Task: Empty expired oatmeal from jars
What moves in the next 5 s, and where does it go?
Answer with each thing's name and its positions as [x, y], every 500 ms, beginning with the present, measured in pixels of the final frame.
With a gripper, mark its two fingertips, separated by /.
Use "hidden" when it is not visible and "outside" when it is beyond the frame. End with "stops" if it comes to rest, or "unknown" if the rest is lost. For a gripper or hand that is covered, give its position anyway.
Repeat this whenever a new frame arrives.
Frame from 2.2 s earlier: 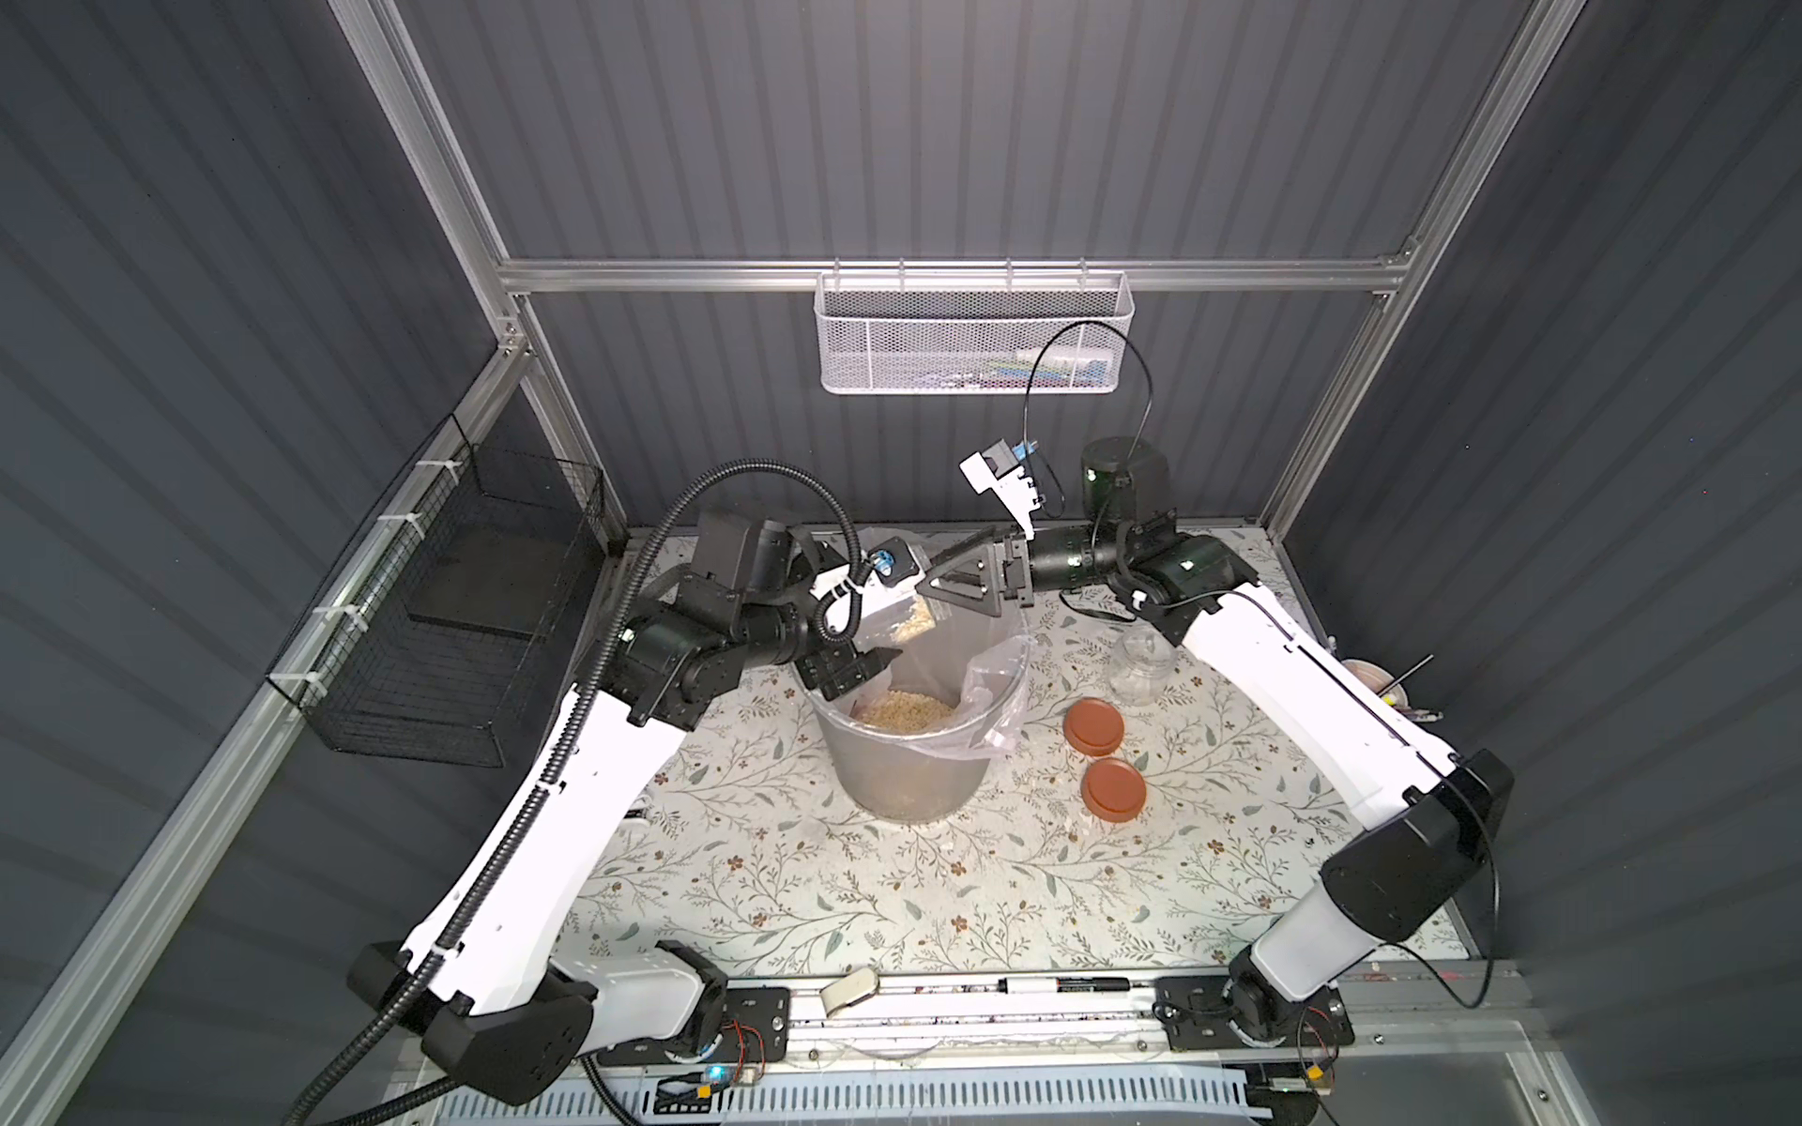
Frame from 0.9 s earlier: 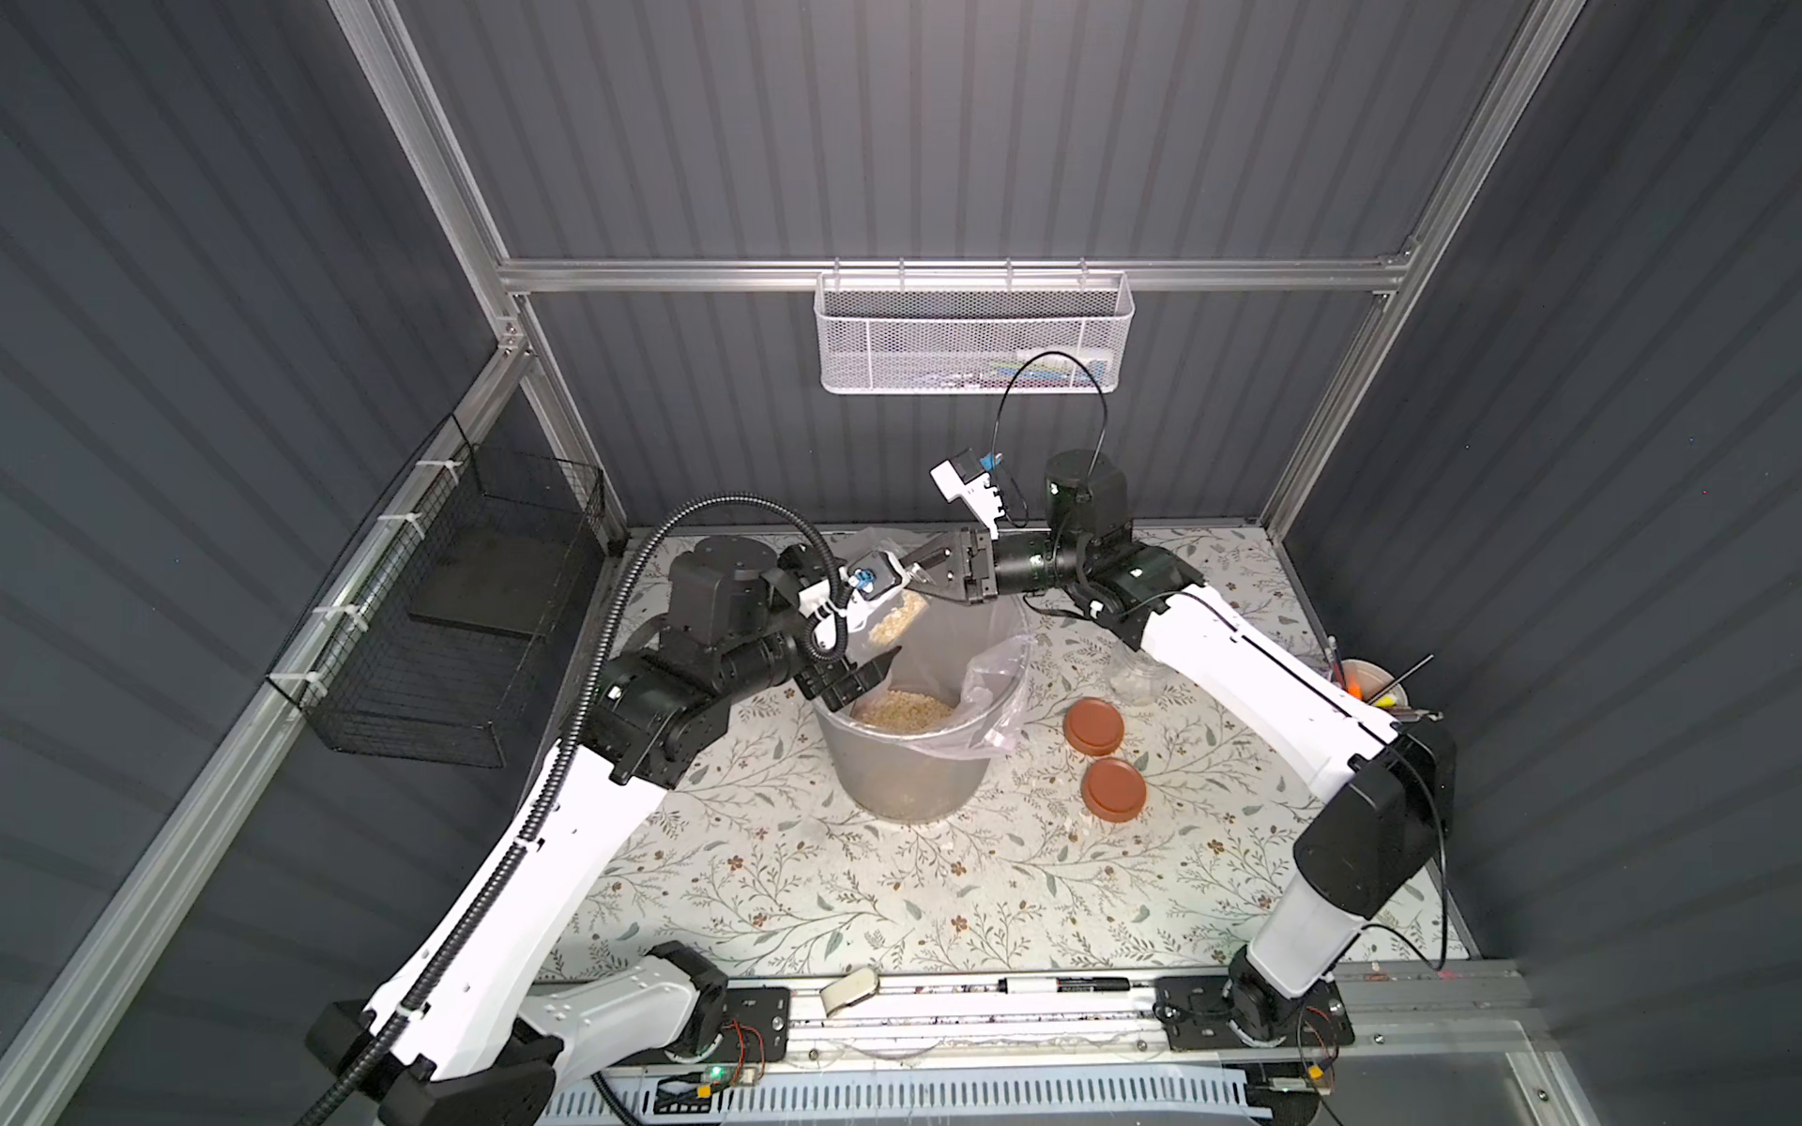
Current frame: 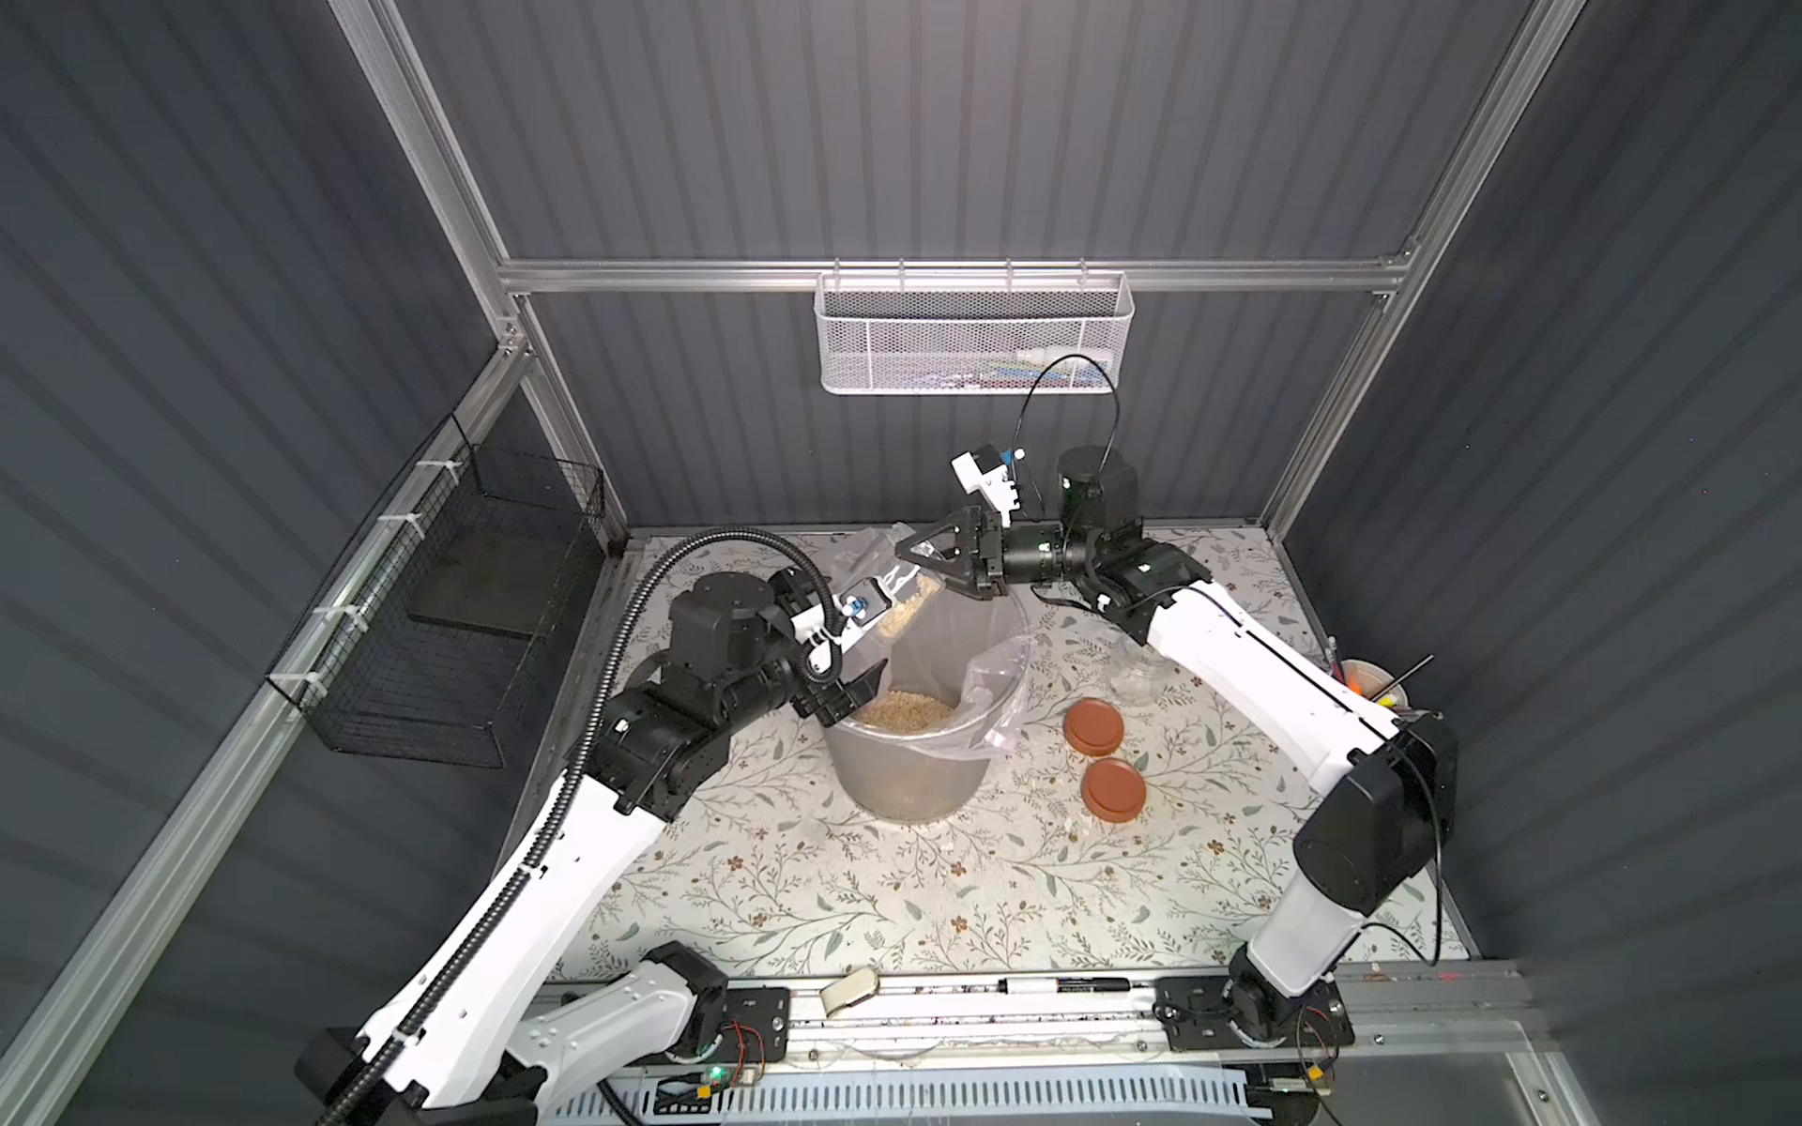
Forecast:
clear oatmeal jar: [893, 586] [895, 580] [918, 580] [929, 602] [912, 563] stops
left gripper: [887, 662]/[839, 591] [893, 647]/[842, 580] [884, 631]/[839, 574] [878, 625]/[828, 569] [862, 645]/[816, 586] [893, 653]/[839, 594] [907, 630]/[846, 575] [923, 625]/[852, 567] stops
right gripper: [898, 555]/[904, 535] [895, 546]/[907, 526] [904, 535]/[918, 518] [895, 557]/[912, 535] [901, 524]/[918, 507] [904, 521]/[921, 504] [904, 523]/[921, 506] [908, 519]/[925, 502] [910, 517]/[928, 502] [912, 524]/[932, 507] [909, 532]/[929, 512]

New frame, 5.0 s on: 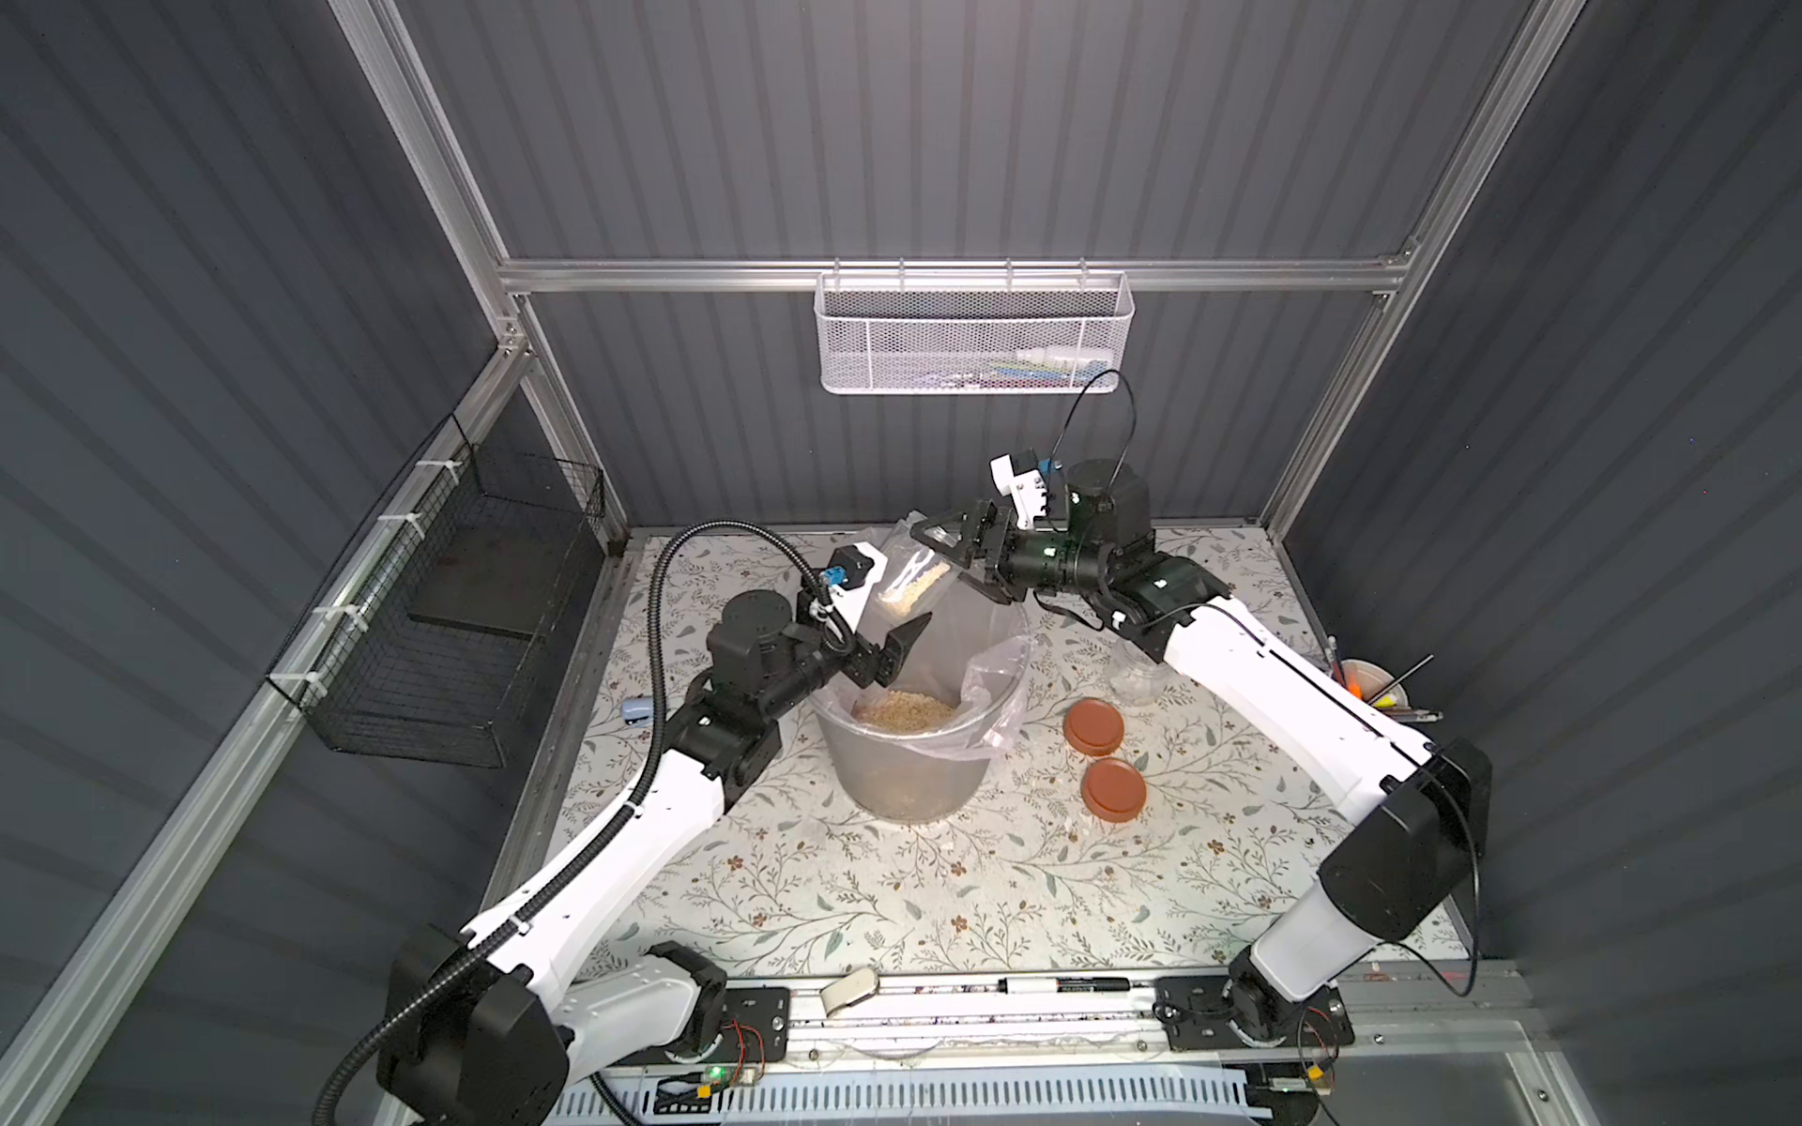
clear oatmeal jar: [912, 569] [904, 583] [895, 605] [901, 647] hidden hidden hidden hidden hidden hidden hidden
bin with plastic liner: [918, 684] [918, 684] [918, 684] [918, 684] [927, 691] [939, 670] [933, 648] stops
left gripper: [932, 614]/[862, 560] [909, 636]/[862, 566] [890, 656]/[867, 583] [867, 692]/[918, 631] [873, 711]/[924, 652] [906, 704]/[956, 646] [942, 707]/[980, 645] [922, 720]/[964, 658] [916, 713]/[960, 650] [908, 698]/[953, 635] [881, 686]/[931, 627]
right gripper: [909, 532]/[929, 512] [918, 526]/[938, 512] [963, 524]/[974, 504] [969, 594]/[977, 571] [978, 592]/[985, 569] [995, 580]/[998, 558] [998, 573]/[1000, 550] [988, 580]/[991, 557] [986, 578]/[988, 556] stops

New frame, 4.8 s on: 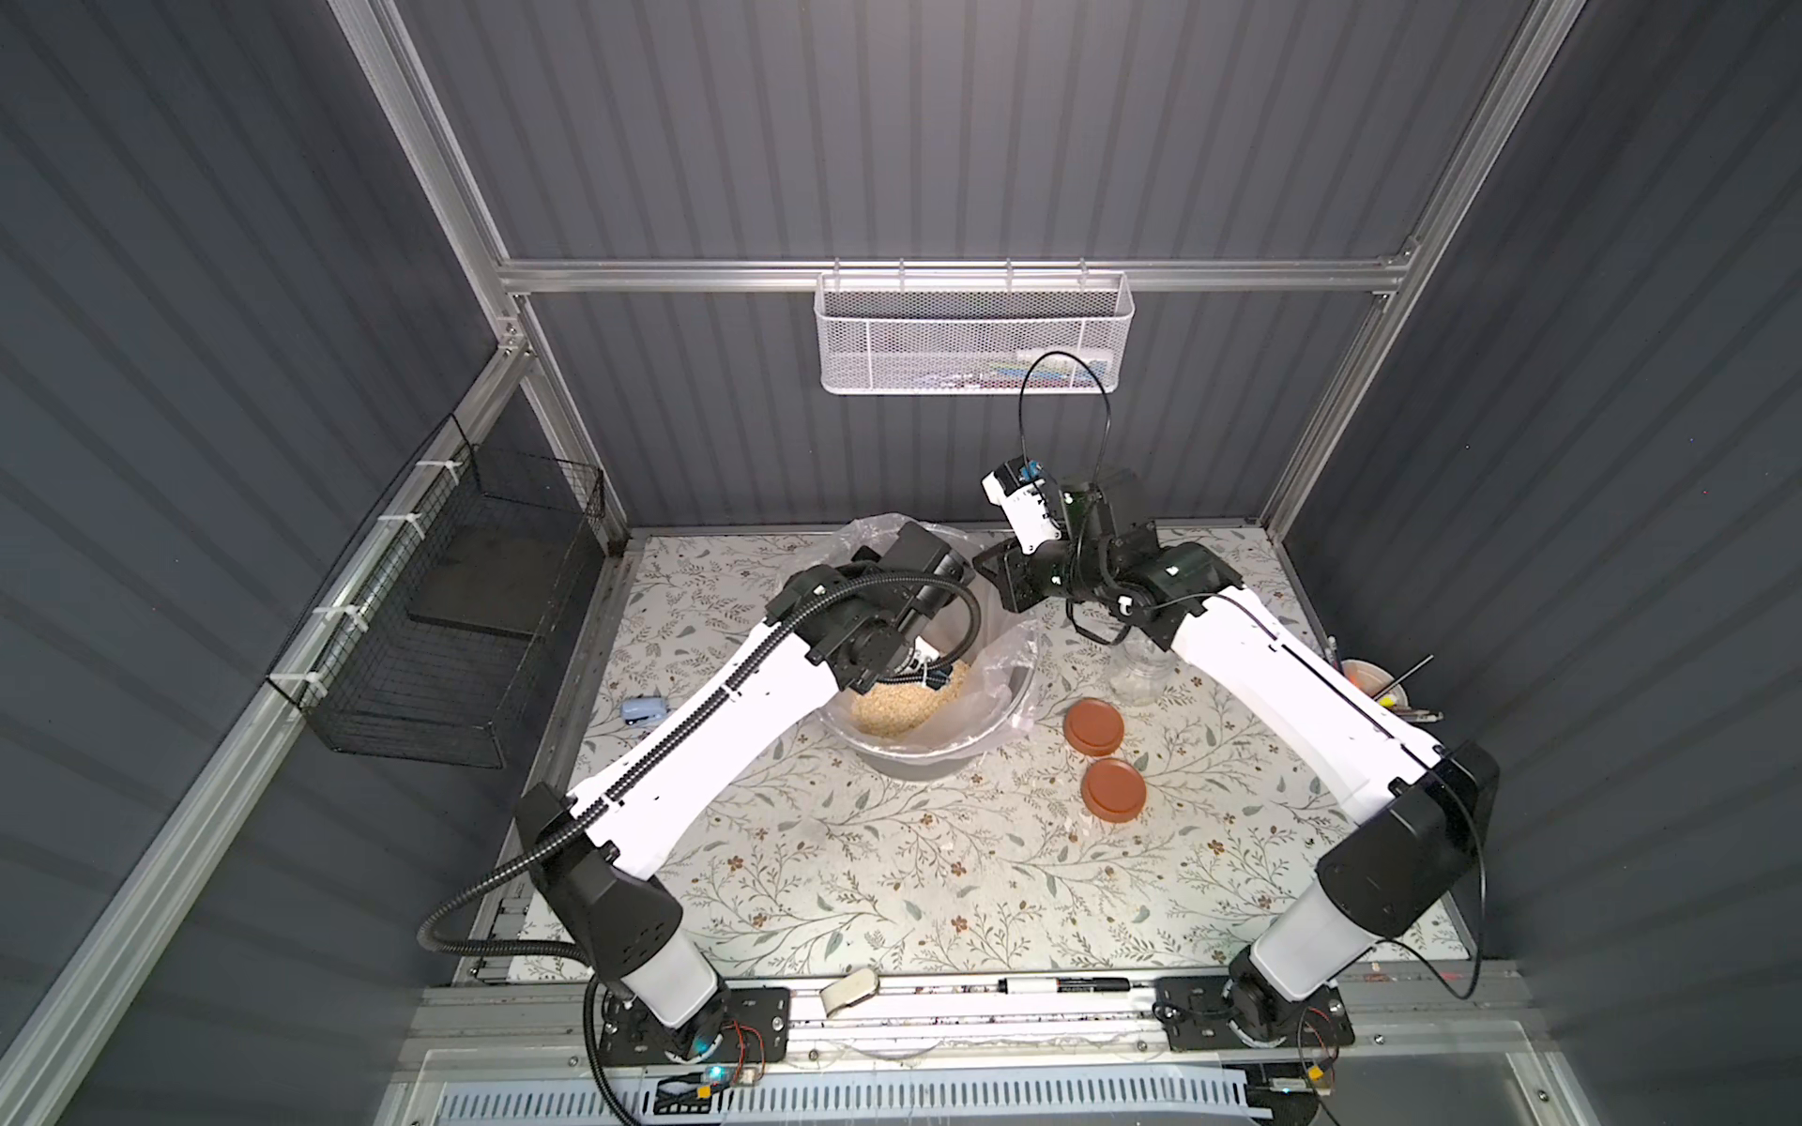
left gripper: [876, 684]/[926, 625] [888, 689]/[939, 630] [897, 694]/[948, 635] [894, 703]/[945, 644] [887, 700]/[938, 641] [874, 687]/[923, 626] [874, 685]/[910, 619] [890, 672]/[899, 601] [910, 646]/[887, 571] [930, 621]/[875, 541] [947, 612]/[878, 530]
right gripper: [971, 577]/[974, 555] [973, 579]/[976, 556] [974, 580]/[977, 558] [974, 582]/[977, 559] [974, 581]/[977, 558] [971, 578]/[974, 556] [965, 575]/[968, 553] [974, 561]/[979, 540] [992, 540]/[1002, 520] [1009, 518]/[1024, 501] [1007, 521]/[1025, 503]

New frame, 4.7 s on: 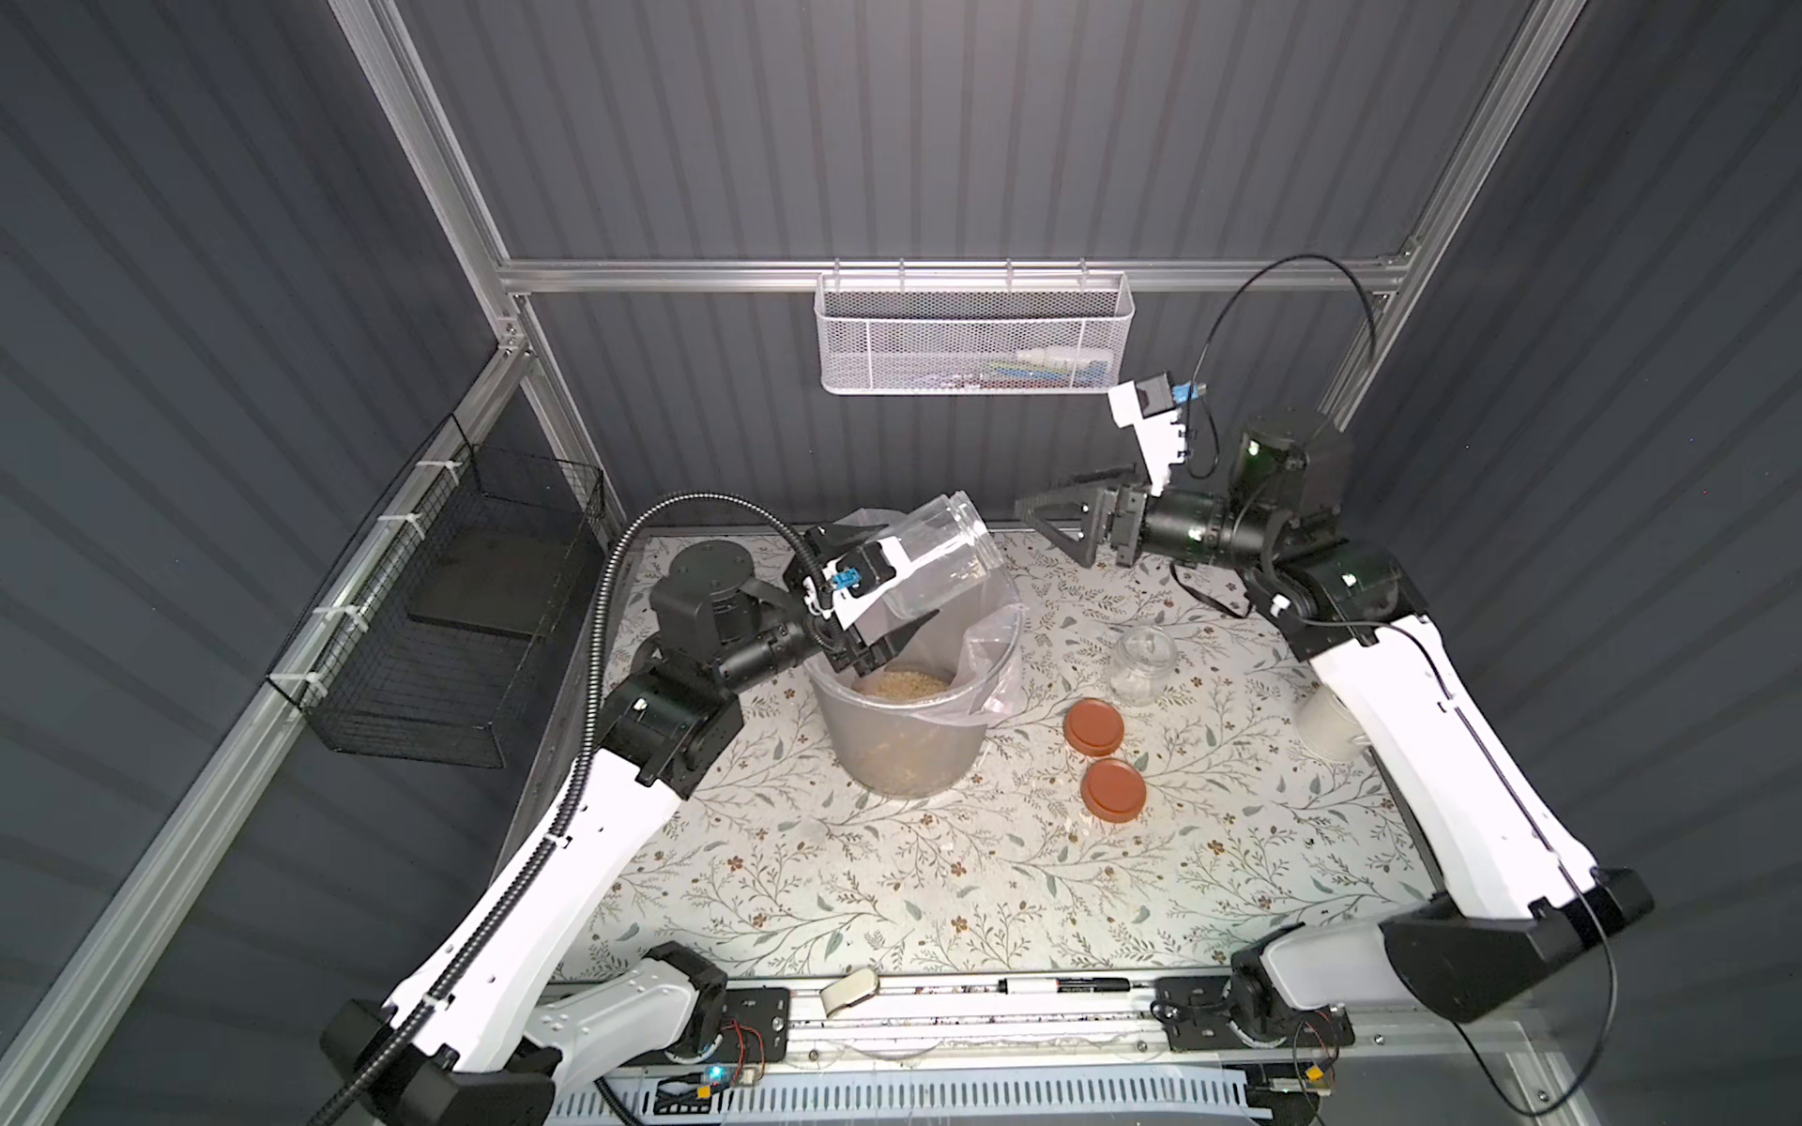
clear oatmeal jar: [929, 557] [944, 557] [959, 557] [978, 556] [1012, 548] [1132, 672] [1178, 722] stops
left gripper: [938, 611]/[870, 529] [953, 613]/[883, 531] [968, 615]/[896, 533] [976, 612]/[904, 530] [958, 588]/[892, 506] [813, 533]/[705, 506] [732, 582]/[623, 592] [735, 625]/[633, 639] [753, 661]/[658, 671] [769, 681]/[673, 689] [781, 690]/[686, 698]
right gripper: [1017, 510]/[1033, 493] [1000, 529]/[1019, 510] [984, 548]/[1005, 527] [975, 561]/[998, 537] [996, 549]/[1020, 521] [1119, 668]/[1133, 637] [1164, 723]/[1176, 685] [1161, 724]/[1174, 686] [1152, 718]/[1166, 680] [1152, 704]/[1167, 667] [1182, 687]/[1199, 646]

